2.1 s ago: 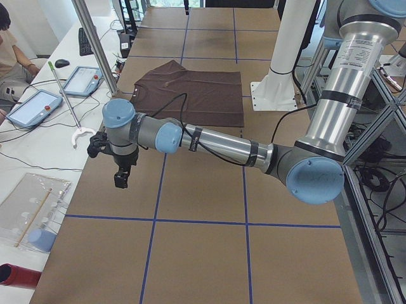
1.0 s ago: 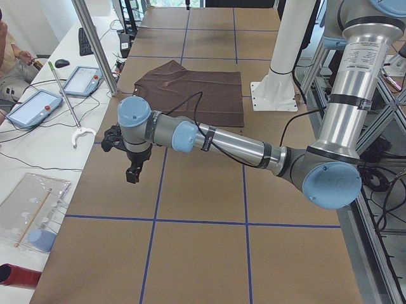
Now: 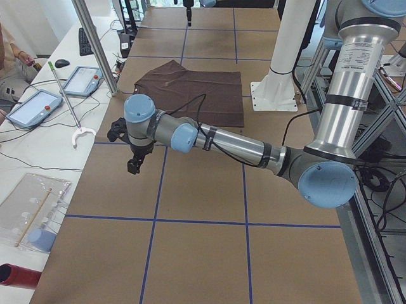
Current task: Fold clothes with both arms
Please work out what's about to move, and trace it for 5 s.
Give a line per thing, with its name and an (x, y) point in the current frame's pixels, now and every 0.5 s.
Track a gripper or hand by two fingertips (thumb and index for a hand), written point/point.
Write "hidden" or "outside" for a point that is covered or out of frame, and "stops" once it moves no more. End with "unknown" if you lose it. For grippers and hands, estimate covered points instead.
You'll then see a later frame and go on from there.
human hand on the left: outside outside outside outside (21, 56)/(23, 59) (20, 58)/(23, 62) (20, 59)/(23, 62) (22, 58)/(25, 62) (23, 60)/(27, 64) stops
human hand on the right: (31, 59)/(32, 64) (31, 59)/(31, 64) (31, 58)/(31, 63) (30, 56)/(29, 61) (29, 54)/(28, 60) (30, 55)/(29, 61) (28, 56)/(28, 61) (25, 55)/(26, 60) stops
robot's left gripper: (137, 172)/(149, 154) (140, 164)/(151, 146) (144, 157)/(155, 138) (146, 151)/(156, 133) stops
robot's right gripper: (190, 25)/(189, 21) (183, 41)/(185, 37) (185, 59)/(189, 54) (180, 59)/(184, 54) (171, 59)/(176, 55) (169, 61)/(173, 57) (169, 62)/(173, 58) (170, 61)/(172, 60) (170, 61)/(170, 61) (166, 62)/(166, 62) (161, 68)/(161, 68)

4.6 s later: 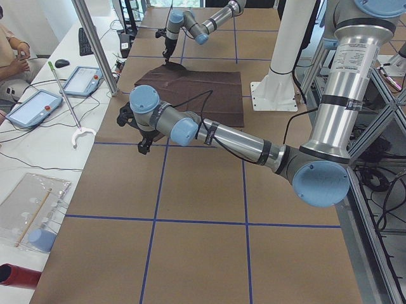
human hand on the left: (25, 61)/(29, 67) (24, 60)/(28, 65) (23, 58)/(27, 63) (21, 57)/(25, 62) (18, 56)/(22, 62) stops
robot's left gripper: (147, 150)/(158, 132) (147, 150)/(157, 131) (150, 147)/(159, 129) (152, 132)/(157, 117) (153, 138)/(154, 127) (150, 143)/(151, 133) (151, 143)/(152, 135) (153, 142)/(154, 135) (154, 142)/(155, 137) (157, 133)/(157, 133) (164, 115)/(164, 115)
robot's right gripper: (165, 62)/(165, 62) (161, 70)/(161, 69) (156, 76)/(159, 74) (162, 65)/(169, 63) (171, 54)/(178, 53) (172, 52)/(179, 52) (173, 53)/(179, 52) (174, 54)/(181, 53) stops

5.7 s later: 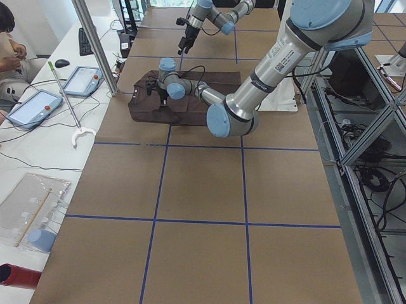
robot's left gripper: (162, 107)/(162, 107) (161, 104)/(161, 102) (181, 95)/(180, 83) (191, 89)/(190, 76) (191, 90)/(191, 77) stops
robot's right gripper: (178, 55)/(184, 54) (179, 56)/(185, 55) (193, 61)/(199, 59) (222, 66)/(228, 62) (228, 68)/(235, 64) (228, 70)/(235, 66) (228, 68)/(235, 65) (228, 68)/(235, 65) (228, 70)/(235, 67) (229, 72)/(236, 67) (231, 74)/(237, 69)

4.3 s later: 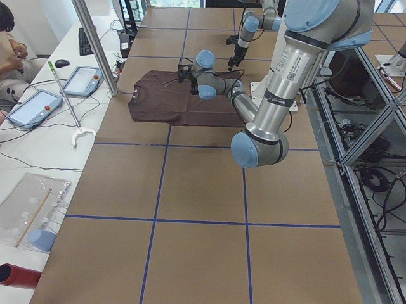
robot's left gripper: (192, 92)/(191, 79) (192, 93)/(191, 79) (192, 93)/(191, 80) (191, 94)/(190, 80) (191, 95)/(190, 81) (191, 95)/(190, 81) (194, 95)/(192, 81) (221, 104)/(217, 94) (239, 119)/(233, 110) (244, 126)/(238, 119) (245, 126)/(240, 121)

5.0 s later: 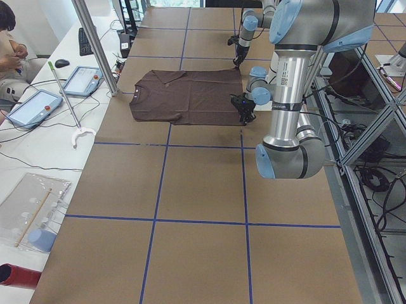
robot's left gripper: (245, 126)/(240, 120) (243, 123)/(243, 123) (247, 127)/(244, 124) (249, 128)/(243, 123) (248, 127)/(245, 124) (246, 123)/(246, 123) (249, 119)/(249, 119) (248, 123)/(245, 119) (247, 125)/(242, 118) (246, 128)/(242, 121) (245, 125)/(243, 122)

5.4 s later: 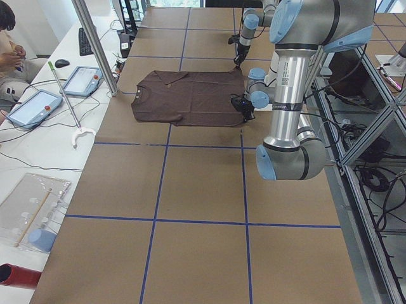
dark brown T-shirt: (191, 98) (195, 96) (189, 96) (182, 96) (175, 95) (172, 95) stops
robot's left gripper: (245, 120)/(244, 119) (250, 107)/(249, 107) (237, 97)/(237, 97) (198, 101)/(198, 101) (168, 108)/(168, 107) (154, 110)/(154, 110) (149, 115)/(149, 108) (153, 108)/(153, 98) (157, 106)/(157, 96) stops
robot's right gripper: (237, 69)/(237, 69) (245, 61)/(245, 61) (235, 53)/(236, 53) (204, 52)/(204, 52) (172, 55)/(172, 55) (160, 61)/(161, 61) (158, 65)/(160, 64) (176, 67)/(183, 64) (192, 72)/(198, 69) (196, 71)/(201, 68) (197, 72)/(201, 70)

